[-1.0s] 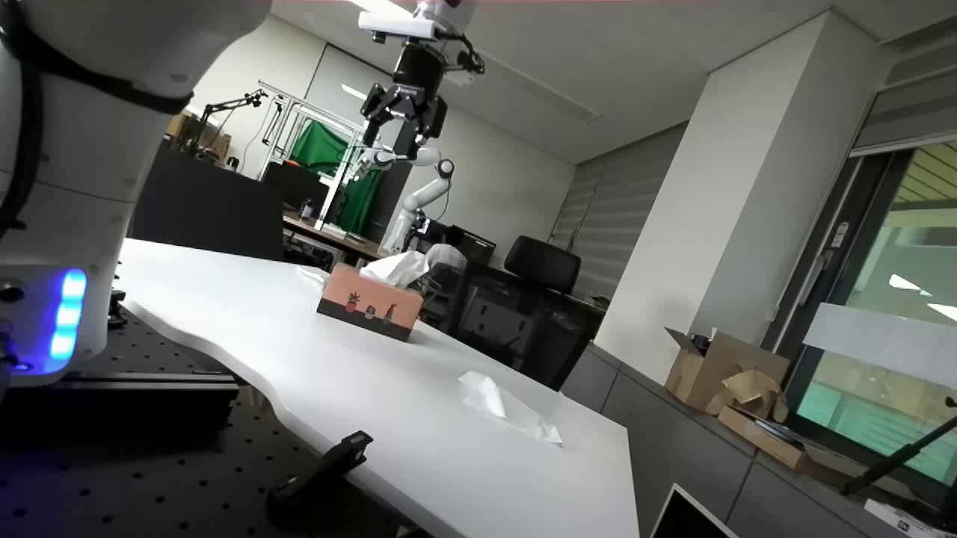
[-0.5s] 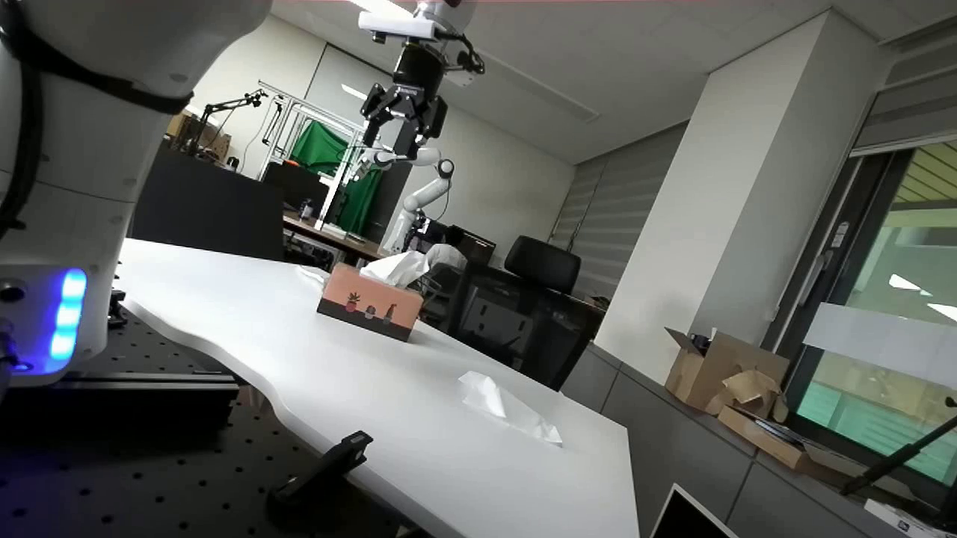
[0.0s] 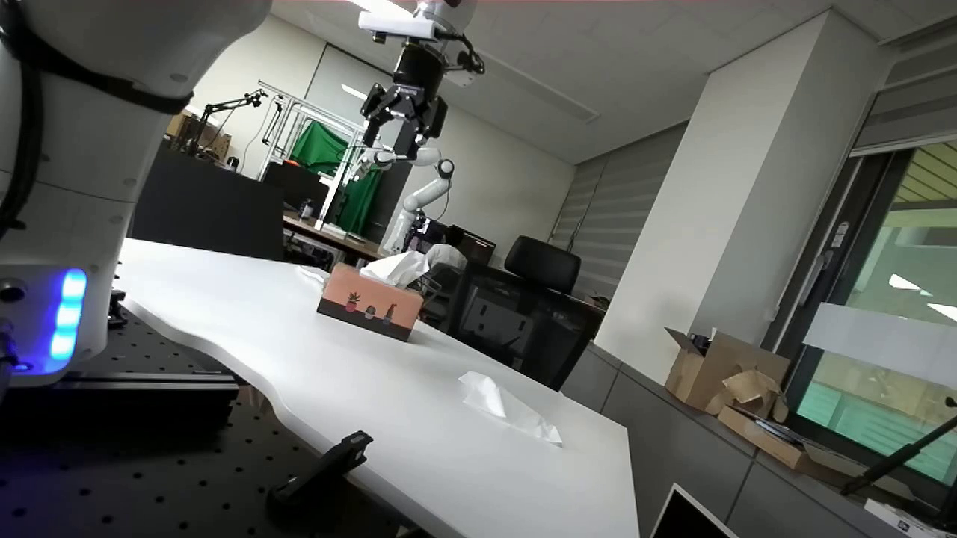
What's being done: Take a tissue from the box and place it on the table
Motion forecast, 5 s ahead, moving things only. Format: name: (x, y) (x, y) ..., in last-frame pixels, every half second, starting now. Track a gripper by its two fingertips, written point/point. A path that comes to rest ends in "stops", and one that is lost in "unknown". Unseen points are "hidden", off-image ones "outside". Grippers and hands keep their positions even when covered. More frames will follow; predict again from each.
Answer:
gripper: (409, 156)/(370, 145) (409, 156)/(370, 145) (428, 174)/(392, 163) (435, 208)/(414, 194) (432, 222)/(416, 208) (433, 221)/(417, 207) (434, 223)/(417, 208) (453, 241)/(439, 224) (443, 256)/(435, 237) (425, 265)/(418, 248) (412, 268)/(407, 257)

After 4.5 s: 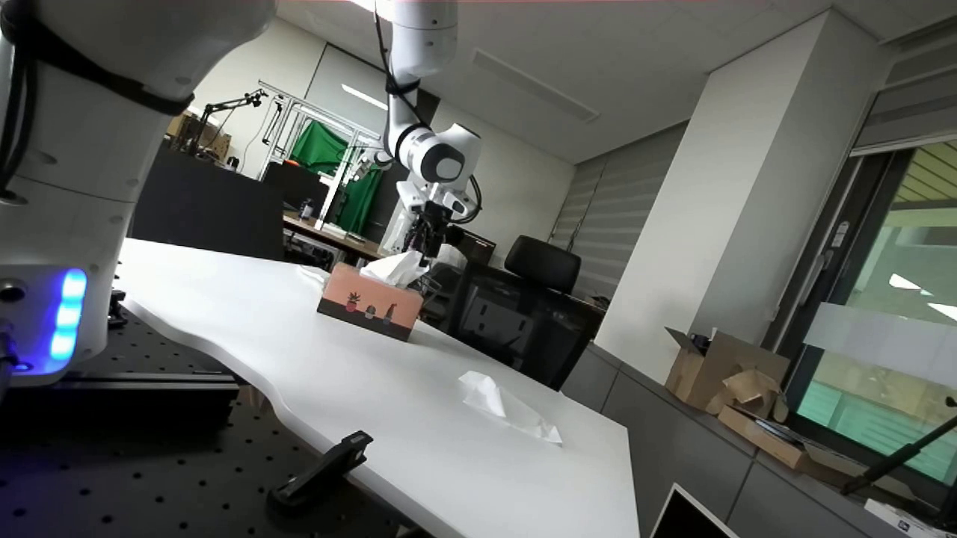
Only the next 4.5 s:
white tissue: (393, 271) (393, 270) (393, 269) (396, 262) (429, 254) (498, 264) (542, 323) (548, 378) (531, 393) (514, 405)
gripper: (423, 265)/(416, 248) (411, 268)/(407, 257) (411, 265)/(410, 264) (414, 250)/(414, 250) (459, 223)/(459, 223) (528, 237)/(528, 237) (575, 303)/(575, 303) (572, 347)/(572, 347) (543, 357)/(543, 357) (526, 342)/(515, 341)

